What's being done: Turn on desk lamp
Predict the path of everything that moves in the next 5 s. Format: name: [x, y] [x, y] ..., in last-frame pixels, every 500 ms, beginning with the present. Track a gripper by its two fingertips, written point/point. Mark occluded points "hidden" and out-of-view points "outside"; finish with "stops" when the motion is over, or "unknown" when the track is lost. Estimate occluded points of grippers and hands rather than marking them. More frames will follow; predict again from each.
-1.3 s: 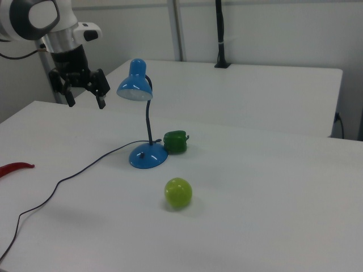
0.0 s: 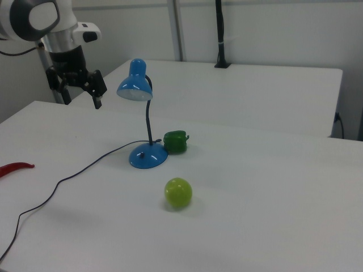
black two-finger gripper: [67, 104]/[98, 108] [74, 107]/[94, 110] [80, 110]/[91, 112] [86, 113]/[88, 114] [94, 124]/[96, 124] [102, 134]/[104, 134] [111, 142]/[114, 143] [124, 145]/[127, 146] [130, 148]/[132, 148] [135, 150]/[137, 151] [139, 152]/[141, 153]

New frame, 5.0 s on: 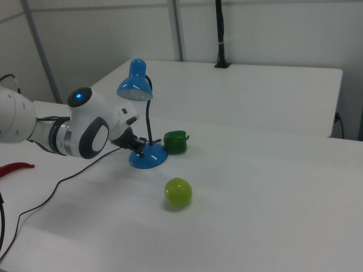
black two-finger gripper: [139, 152]/[141, 153] [141, 154]/[143, 154] [141, 154]/[143, 155] [141, 155]/[143, 156] [142, 154]/[145, 155] [143, 154]/[145, 155] [141, 155]/[143, 155] [122, 155]/[131, 156] [94, 153]/[112, 156] [75, 125]/[98, 131] [60, 105]/[88, 113]

